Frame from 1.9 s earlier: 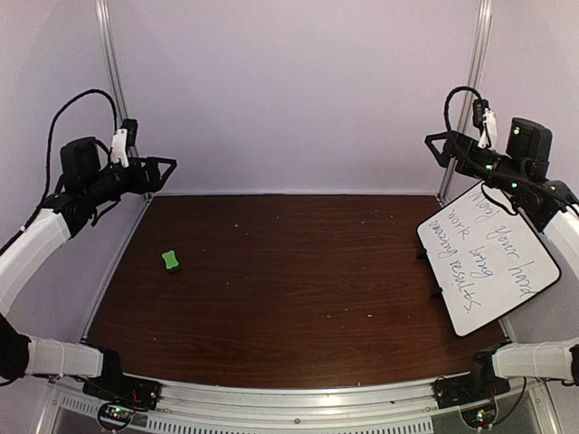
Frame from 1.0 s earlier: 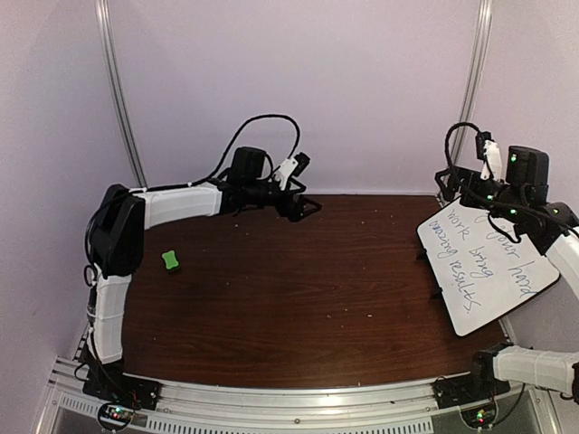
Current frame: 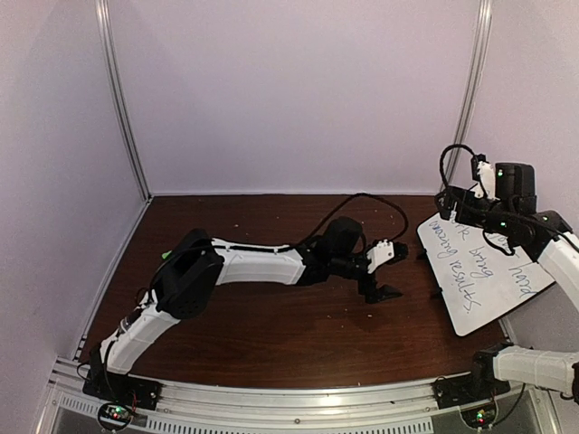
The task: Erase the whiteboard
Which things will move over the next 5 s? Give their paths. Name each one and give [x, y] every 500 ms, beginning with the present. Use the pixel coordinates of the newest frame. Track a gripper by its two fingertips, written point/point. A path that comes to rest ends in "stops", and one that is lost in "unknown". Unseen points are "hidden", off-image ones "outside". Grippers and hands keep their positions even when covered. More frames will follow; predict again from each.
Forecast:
whiteboard with blue writing: [484, 255] [484, 255] [484, 255] [484, 255] [484, 255] [484, 255] [484, 255] [484, 255] [485, 253] [484, 251] [466, 241]
robot's left gripper: [397, 261]/[401, 294] [379, 256]/[392, 286] [302, 206]/[327, 227] [277, 212]/[304, 235] [257, 201]/[287, 224] [254, 208]/[283, 232] [248, 209]/[277, 233] [249, 212]/[277, 235] [250, 213]/[278, 237] [249, 213]/[278, 235] [222, 202]/[256, 219]
robot's right gripper: [436, 198]/[467, 206] [430, 220]/[462, 231] [407, 241]/[437, 260] [399, 235]/[422, 258] [412, 249]/[428, 272] [412, 251]/[422, 270] [417, 247]/[426, 266] [419, 247]/[426, 262] [421, 251]/[424, 257] [420, 254]/[422, 258] [397, 259]/[399, 262]

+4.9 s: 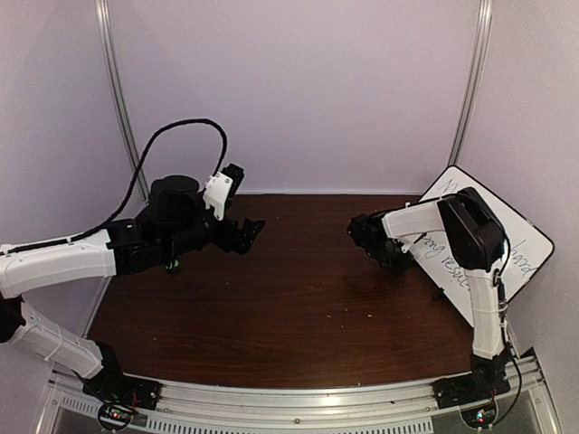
whiteboard with blue writing: [479, 245] [428, 227] [379, 210] [342, 202] [319, 205] [305, 208] stops
robot's left gripper: [230, 203]/[263, 222] [199, 202]/[236, 214] [180, 199]/[218, 206] [177, 217]/[212, 221] [168, 222]/[203, 221] [161, 241]/[194, 234] [158, 253]/[189, 244] [154, 260]/[184, 250] [162, 265]/[185, 258] [163, 266]/[186, 260] [160, 263]/[181, 256]
robot's right gripper: [405, 258]/[408, 261] [369, 259]/[372, 261] [329, 258]/[333, 259] [306, 261]/[310, 261] [297, 268]/[301, 267] [288, 275]/[292, 274] [281, 282]/[295, 277] [287, 286]/[309, 276] [290, 269]/[323, 255] [326, 228]/[361, 220] [367, 198]/[400, 197]

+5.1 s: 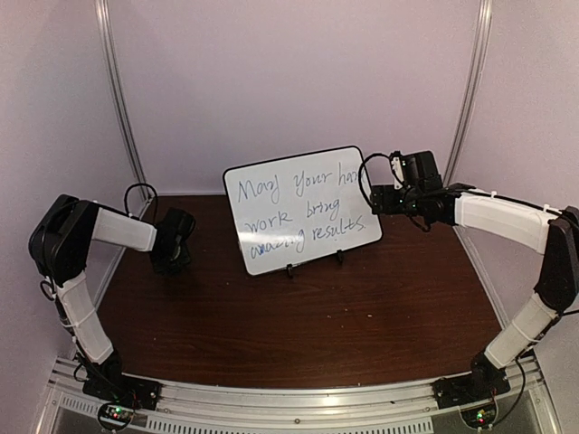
robot's left gripper: [161, 263]/[180, 257] [163, 264]/[178, 259] [162, 263]/[178, 258] [162, 262]/[178, 256] [163, 262]/[179, 256] [163, 263]/[179, 258] [164, 263]/[178, 258] [165, 262]/[174, 258] [169, 248]/[178, 245] [182, 206]/[191, 204] [192, 208]/[200, 207]
robot's right gripper: [372, 197]/[404, 197] [371, 198]/[404, 197] [371, 198]/[403, 197] [371, 198]/[403, 198] [371, 198]/[403, 198] [371, 198]/[403, 198] [371, 198]/[404, 198] [372, 198]/[405, 198] [386, 181]/[417, 183] [378, 182]/[401, 182] [365, 194]/[378, 193]

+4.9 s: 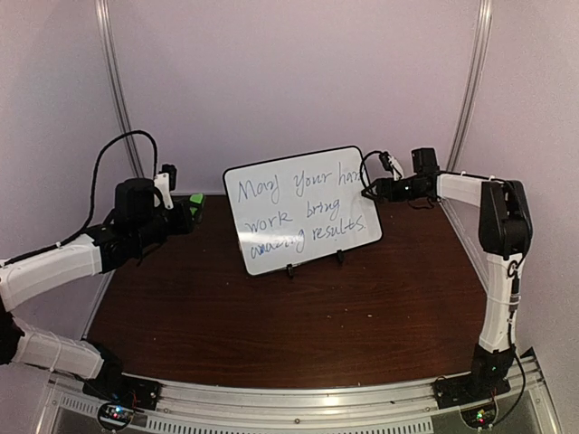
whiteboard with blue writing: [302, 209] [303, 210] [304, 210] [304, 211] [304, 211] [304, 211] [304, 215] [303, 221] [302, 227] stops
green eraser: [196, 207] [196, 207] [197, 205] [197, 204] [197, 204] [197, 205] [201, 206] [212, 185] [223, 165] [233, 159] [236, 163]
robot's left gripper: [192, 208]/[200, 207] [192, 209]/[200, 208] [192, 207]/[201, 206] [192, 206]/[201, 205] [192, 206]/[200, 205] [192, 206]/[200, 205] [196, 210]/[204, 209] [205, 197]/[213, 196] [219, 161]/[227, 162] [229, 157]/[236, 160] [231, 161]/[237, 164]
robot's right gripper: [365, 193]/[379, 192] [368, 213]/[379, 214] [364, 226]/[377, 224] [370, 187]/[386, 187] [364, 158]/[376, 160] [366, 172]/[374, 176] [371, 189]/[378, 192] [357, 215]/[369, 214] [367, 198]/[383, 198] [367, 193]/[376, 197] [365, 194]/[371, 198]

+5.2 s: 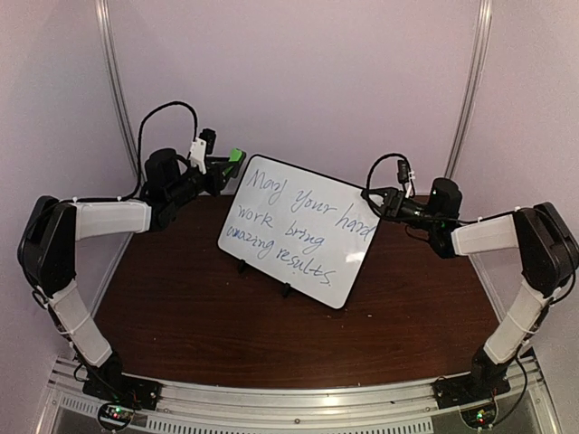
whiteboard with blue writing: [301, 230] [300, 230] [298, 228] [292, 228] stops
green eraser: [234, 163] [235, 164] [236, 168] [238, 172] [237, 173] [232, 188] [232, 196] [232, 193] [232, 190] [232, 193] [236, 185]
robot's left gripper: [231, 161]/[237, 164] [231, 162]/[238, 166] [232, 165]/[238, 168] [232, 171]/[238, 174] [230, 172]/[236, 176] [229, 191]/[235, 195] [229, 185]/[235, 188] [228, 186]/[234, 189] [228, 191]/[234, 195] [229, 186]/[235, 189] [233, 184]/[239, 187]
robot's right gripper: [364, 192]/[367, 196] [364, 189]/[365, 190] [363, 190]/[363, 190] [351, 184]/[351, 184] [349, 186]/[349, 186] [348, 187]/[349, 187] [348, 188]/[348, 188] [347, 191]/[348, 191] stops

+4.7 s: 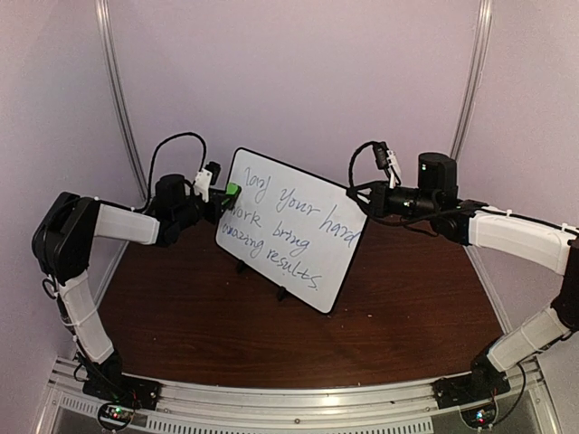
green eraser: [232, 195] [239, 175] [241, 179] [243, 185] [246, 184] [247, 187] [248, 189] [250, 182] [250, 185] [249, 193] [250, 198]
robot's left gripper: [228, 195]/[234, 198] [239, 161]/[245, 164] [237, 190]/[243, 193] [241, 168]/[247, 171] [244, 192]/[250, 196] [249, 174]/[255, 177] [246, 190]/[251, 193] [249, 170]/[254, 173] [245, 193]/[251, 196] [249, 182]/[255, 185] [248, 198]/[254, 201]

